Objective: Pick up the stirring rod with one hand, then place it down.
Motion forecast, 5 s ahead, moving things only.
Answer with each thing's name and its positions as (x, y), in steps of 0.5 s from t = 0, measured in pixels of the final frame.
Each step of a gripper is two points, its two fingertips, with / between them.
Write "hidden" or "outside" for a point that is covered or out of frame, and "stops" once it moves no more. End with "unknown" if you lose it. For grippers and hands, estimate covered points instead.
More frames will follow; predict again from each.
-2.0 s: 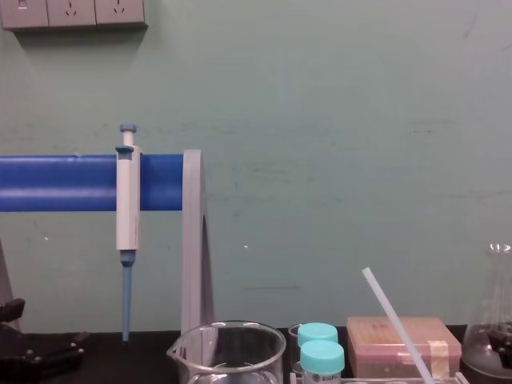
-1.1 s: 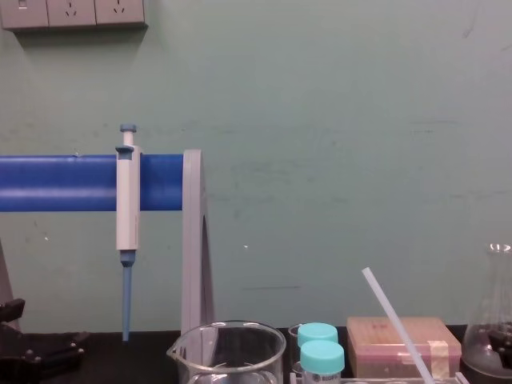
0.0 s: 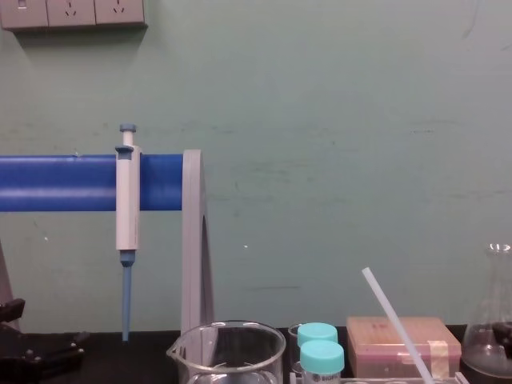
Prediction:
white translucent stirring rod: (424, 373) (424, 373) (424, 373) (424, 373) (424, 373) (424, 373) (424, 373) (426, 365) (433, 331) (443, 290) (445, 242)
right gripper: (495, 331)/(510, 326) (450, 238)/(502, 229) (382, 283)/(423, 264) (373, 310)/(414, 288) (364, 337)/(405, 313) (366, 338)/(399, 318) (376, 333)/(392, 322) (386, 322)/(392, 316) (399, 282)/(406, 276) (421, 241)/(429, 235) (423, 193)/(432, 187)

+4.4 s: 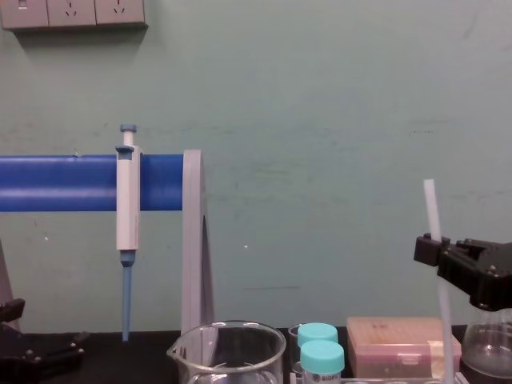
white translucent stirring rod: (443, 300) (444, 252) (445, 203) (446, 166) (447, 172) (447, 176) (446, 179) (444, 181) (443, 183) (442, 195) (443, 239)
right gripper: (420, 250)/(428, 244) (423, 203)/(431, 197) (426, 155)/(435, 149) (428, 118)/(437, 113) (428, 124)/(437, 118) (428, 128)/(437, 122) (426, 130)/(436, 125) (425, 132)/(434, 127) (423, 134)/(433, 129) (421, 146)/(430, 140) (421, 188)/(429, 182)

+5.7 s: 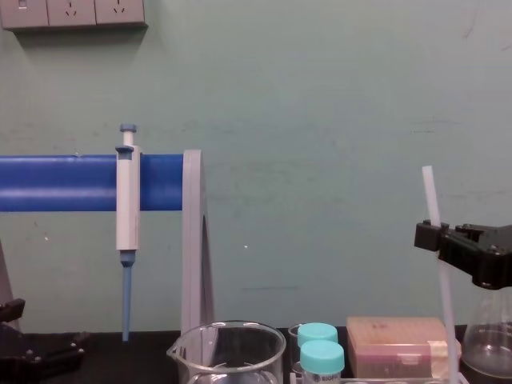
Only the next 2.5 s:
white translucent stirring rod: (445, 289) (442, 308) (440, 346) (442, 366) (425, 373) (425, 373)
right gripper: (419, 236)/(428, 230) (417, 255)/(426, 250) (414, 295)/(422, 289) (414, 316)/(422, 310) (404, 318)/(422, 306) (402, 309)/(439, 288)

